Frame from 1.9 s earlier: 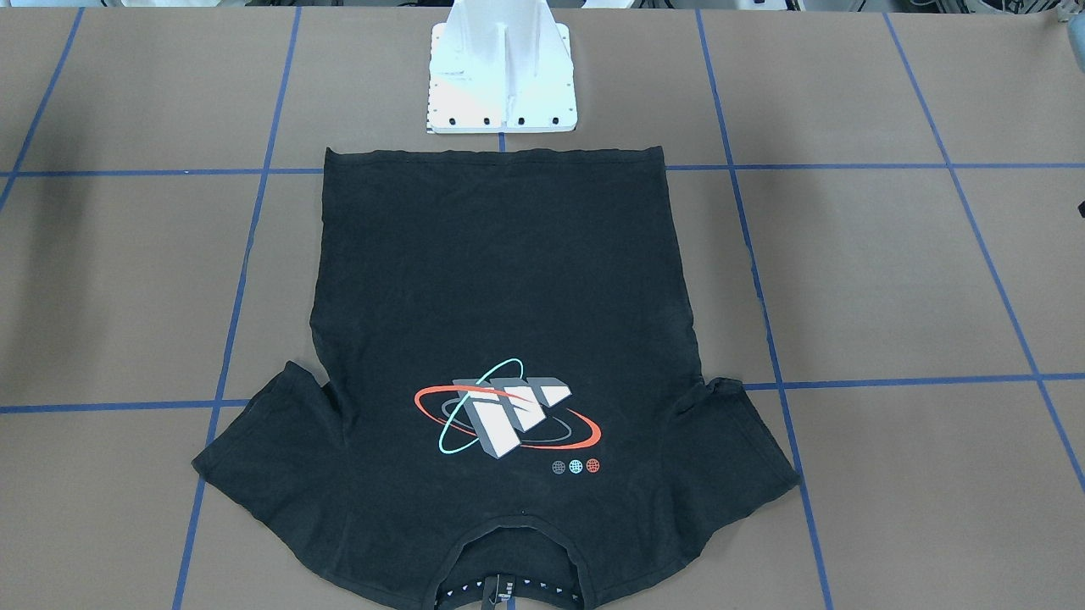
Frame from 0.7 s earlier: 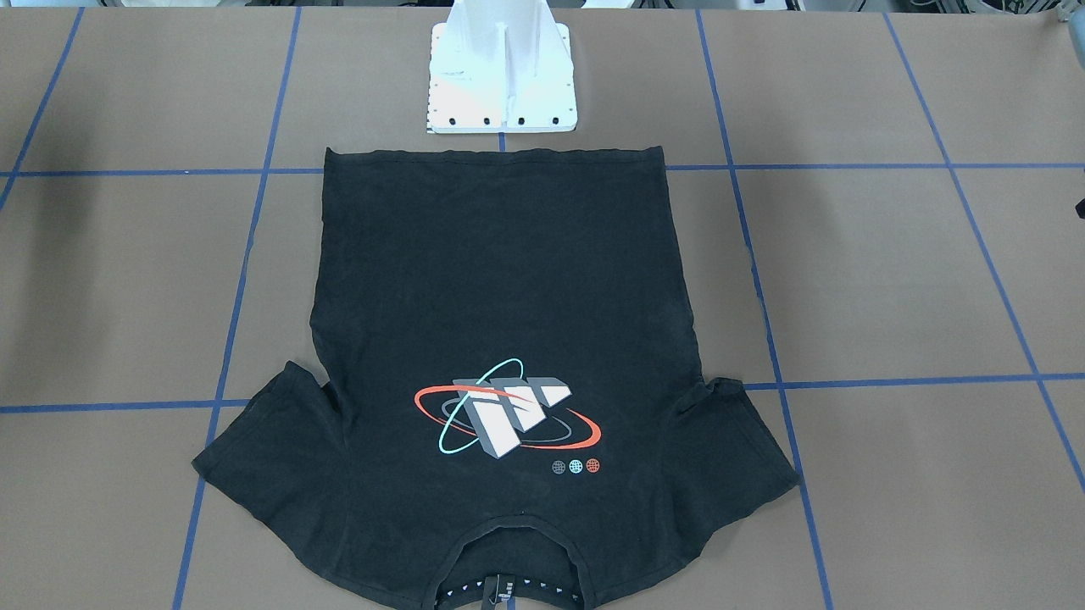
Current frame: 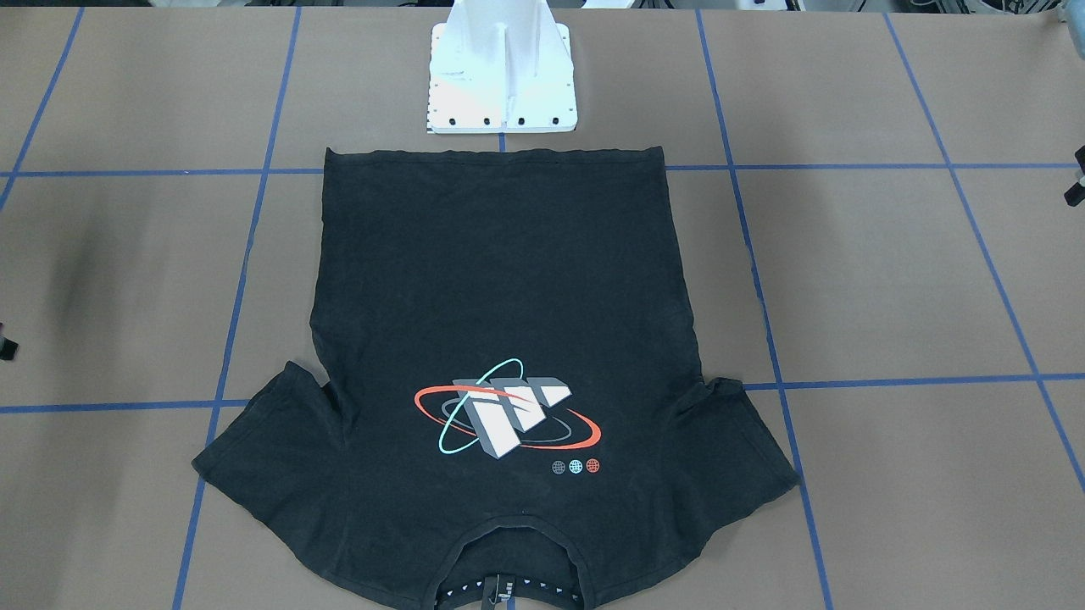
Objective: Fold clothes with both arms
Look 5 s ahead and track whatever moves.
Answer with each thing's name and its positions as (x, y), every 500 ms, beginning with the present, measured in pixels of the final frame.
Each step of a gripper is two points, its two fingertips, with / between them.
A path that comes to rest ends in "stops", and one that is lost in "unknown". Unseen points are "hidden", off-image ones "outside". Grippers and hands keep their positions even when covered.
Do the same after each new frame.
robot's left gripper: outside/(1070, 203) outside/(1068, 197) outside/(1066, 188) outside/(1065, 184) outside/(1065, 181) outside/(1065, 181) outside/(1064, 181) outside/(1064, 180) outside/(1064, 180) outside/(1064, 180) outside/(1015, 192)
robot's right gripper: (15, 353)/outside (124, 432)/(64, 425) (164, 462)/(106, 456) (197, 473)/(142, 466) (232, 466)/(179, 461) (227, 467)/(187, 463) (206, 470)/(202, 469) (246, 463)/(246, 463) (378, 454)/(377, 454) (426, 450)/(425, 450) (454, 442)/(424, 439)

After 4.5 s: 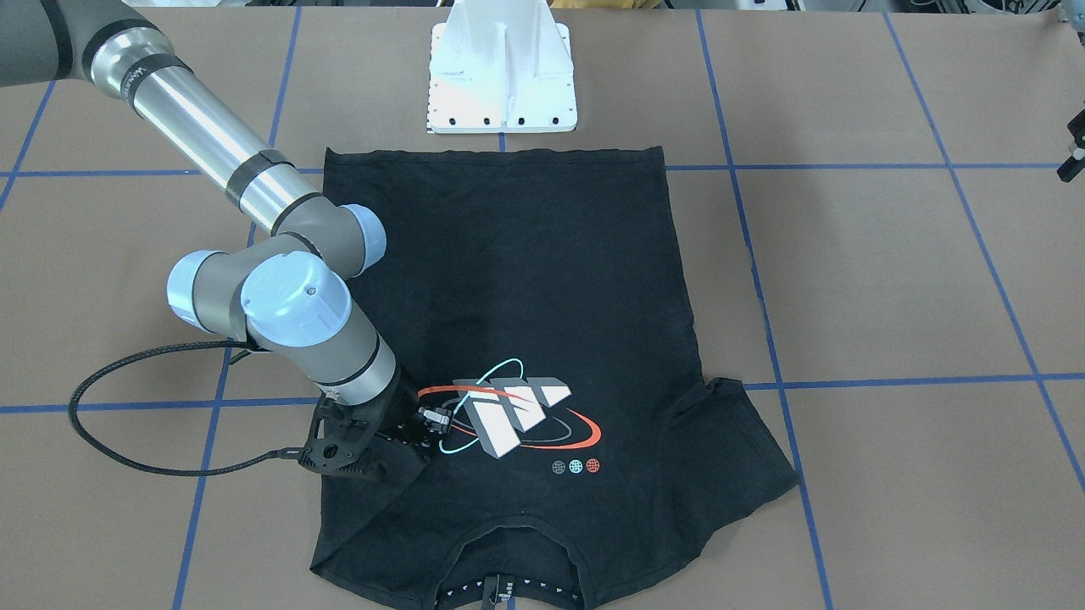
robot's left gripper: outside/(1064, 180) (1083, 220)/(1013, 193) (972, 304)/(904, 271) (848, 455)/(788, 424) (838, 491)/(784, 462) (819, 492)/(775, 469) (813, 494)/(775, 474) (801, 490)/(778, 477) (790, 483)/(789, 483) (796, 438)/(795, 437) (766, 422)/(766, 421)
robot's right gripper: (426, 450)/(426, 450) (455, 442)/(424, 439) (443, 384)/(385, 382) (403, 338)/(348, 339) (394, 334)/(340, 334) (391, 335)/(337, 335) (387, 339)/(333, 338) (387, 338)/(333, 337) (389, 335)/(334, 335) (390, 331)/(335, 332) (384, 327)/(330, 328)

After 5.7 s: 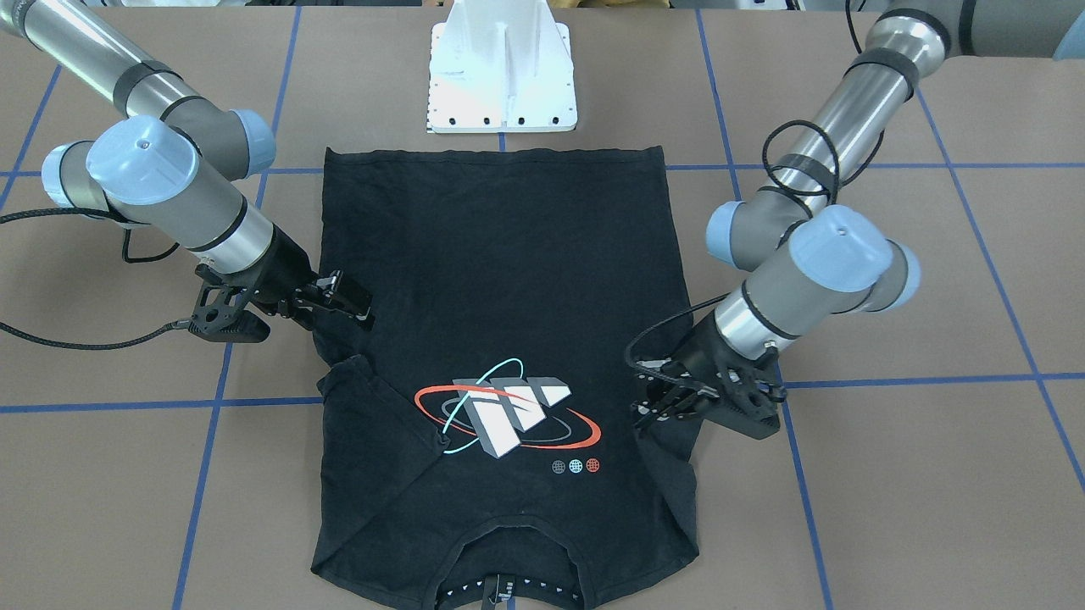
robot's left gripper: (639, 422)/(638, 422) (619, 438)/(617, 437) (636, 443)/(604, 434) (663, 400)/(609, 379) (685, 339)/(636, 316) (681, 307)/(634, 287) (675, 296)/(627, 274) stops
robot's right gripper: (370, 326)/(317, 326) (366, 325)/(313, 325) (366, 326)/(313, 325) (349, 311)/(300, 304) (339, 241)/(302, 221) (336, 191)/(303, 166) (341, 176)/(310, 152) (345, 169)/(315, 147) (344, 167)/(319, 149) stops

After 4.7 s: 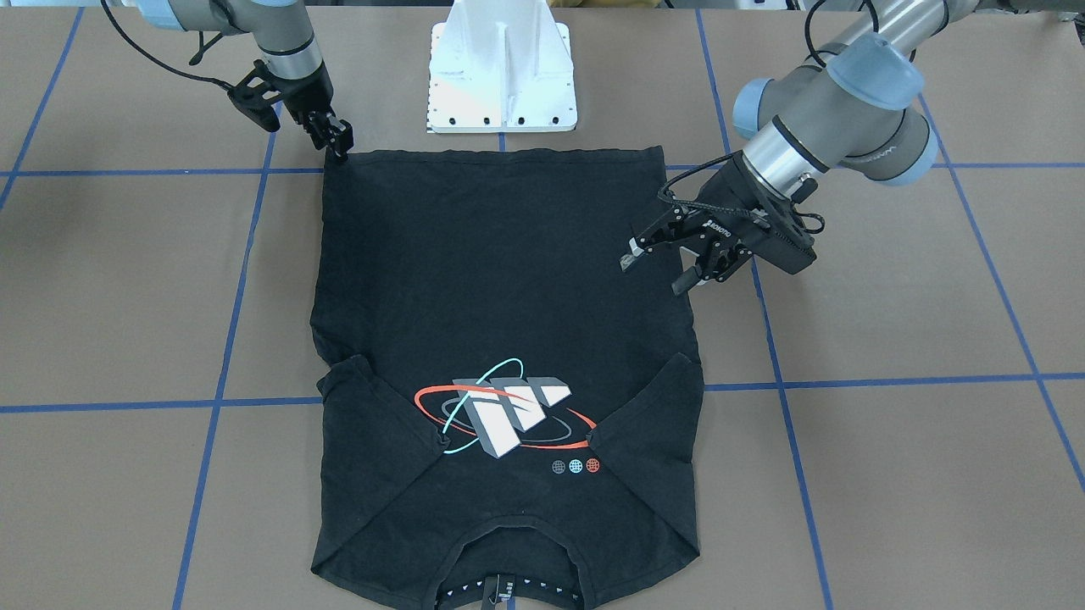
robot's left gripper: (672, 292)/(624, 269) (672, 292)/(624, 269) (673, 291)/(625, 268) (690, 253)/(649, 245) (683, 192)/(649, 196) (663, 153)/(630, 166) (663, 137)/(630, 152) (664, 137)/(633, 152) (664, 140)/(635, 154) (662, 143)/(638, 155) (654, 147)/(651, 148)
robot's right gripper: (343, 163)/(324, 149) (343, 159)/(327, 148) (335, 153)/(335, 152) (333, 136)/(333, 136) stops

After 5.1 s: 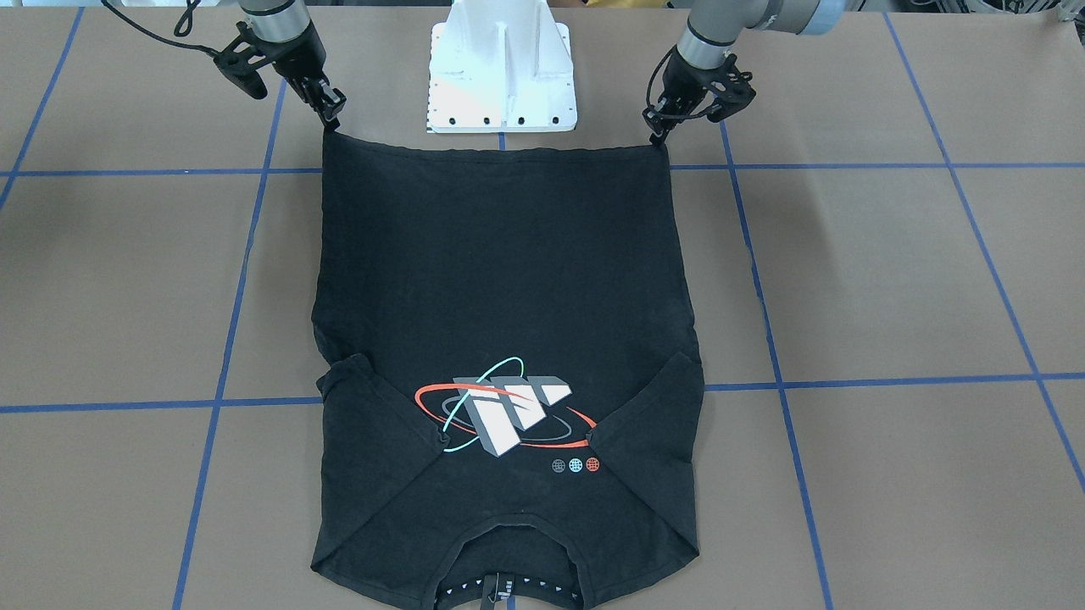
black printed T-shirt: (505, 374) (505, 370) (500, 350) (499, 362) (499, 374) (498, 386) (497, 398) (500, 408) (506, 414) (511, 418) (516, 422)
robot's left gripper: (654, 145)/(654, 145) (656, 123)/(655, 123) (647, 85)/(647, 85) (648, 71)/(648, 71) (656, 150)/(656, 150) (703, 234)/(703, 234) (734, 271)/(733, 271) (738, 352)/(738, 352) (745, 417)/(745, 417) (749, 439)/(748, 440) (762, 471)/(761, 472)
robot's right gripper: (334, 129)/(334, 129) (333, 123)/(333, 122) (321, 88)/(321, 88) (306, 82)/(305, 81) (293, 153)/(293, 153) (277, 228)/(277, 228) (241, 276)/(241, 276) (253, 333)/(253, 333) (269, 400)/(269, 399) (284, 439)/(284, 439) (288, 478)/(281, 469)

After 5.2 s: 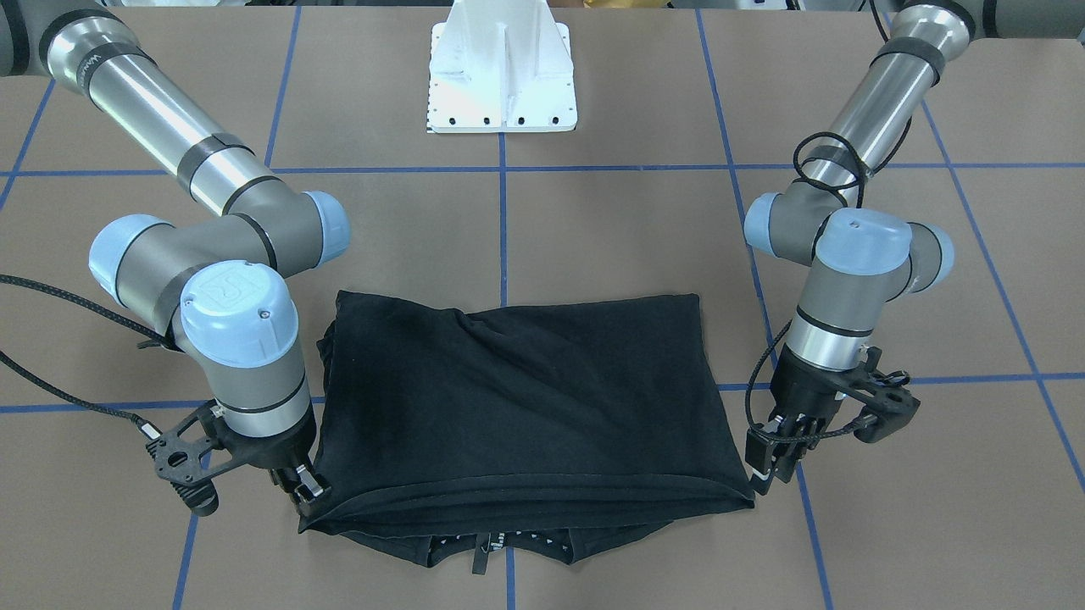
black printed T-shirt: (519, 424) (519, 424) (519, 424) (519, 424) (519, 424) (519, 424) (519, 424) (519, 423) (502, 395) (475, 345) (451, 300)
robot's left gripper: (775, 481)/(761, 488) (789, 472)/(746, 492) (780, 465)/(737, 483) (775, 462)/(730, 479) (775, 461)/(731, 478) (779, 460)/(735, 477) (785, 458)/(742, 475) (787, 457)/(744, 475) (779, 449)/(736, 464) (760, 398)/(718, 404) (710, 347)/(670, 355)
robot's right gripper: (304, 505)/(284, 481) (331, 478)/(287, 432) (326, 347)/(291, 313) (343, 318)/(314, 288) (357, 309)/(329, 283) (362, 304)/(340, 285) (348, 300)/(347, 299) (338, 294)/(337, 293) (321, 224)/(320, 223) (359, 118)/(358, 118) (382, 87)/(360, 71)

